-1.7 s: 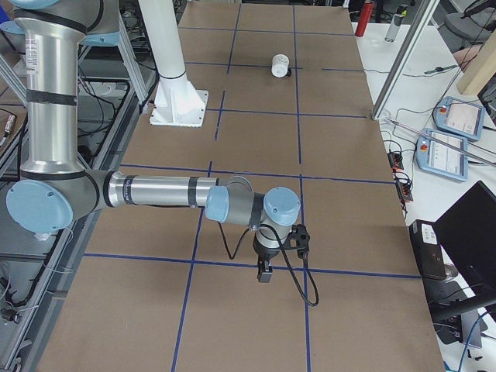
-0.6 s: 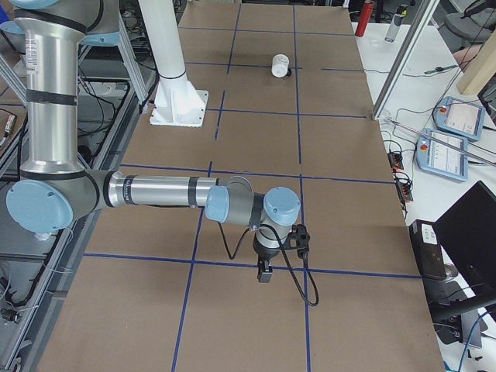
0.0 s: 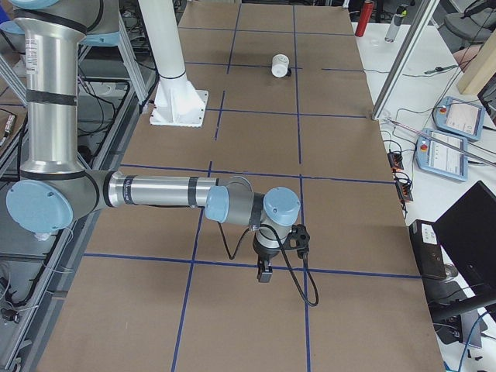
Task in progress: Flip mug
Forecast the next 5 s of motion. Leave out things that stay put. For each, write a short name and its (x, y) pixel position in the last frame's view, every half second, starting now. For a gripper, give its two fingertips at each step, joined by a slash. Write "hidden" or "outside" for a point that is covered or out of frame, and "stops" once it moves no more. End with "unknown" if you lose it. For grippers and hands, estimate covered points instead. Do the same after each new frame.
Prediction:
white mug with black handle: (281, 66) (281, 66) (281, 66) (281, 66) (281, 66) (281, 66) (281, 65) (281, 63) (281, 60) (284, 78) (287, 95)
right gripper: outside (280, 27)/(279, 29) (280, 33)/(279, 35) (280, 42)/(279, 45) (280, 52)/(279, 55) (281, 56)/(280, 59) (281, 57)/(281, 59) (282, 54)/(281, 57) (282, 52)/(281, 54) (286, 74)/(286, 74) (291, 95)/(290, 94)

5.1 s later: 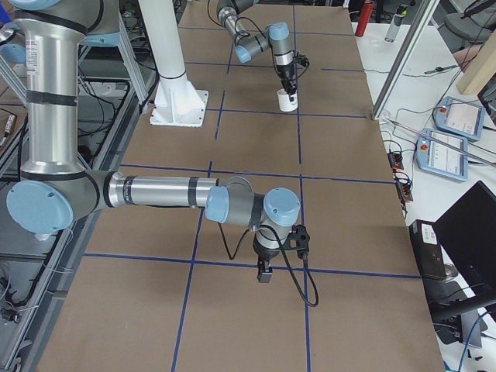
white mug with black handle: (288, 100) (282, 103) (277, 105) stops
right gripper: (292, 102)/(291, 100) (286, 106)/(285, 104) (281, 110)/(280, 107) (281, 111)/(280, 108) (281, 112)/(280, 109) (288, 93)/(287, 90) outside outside outside outside outside

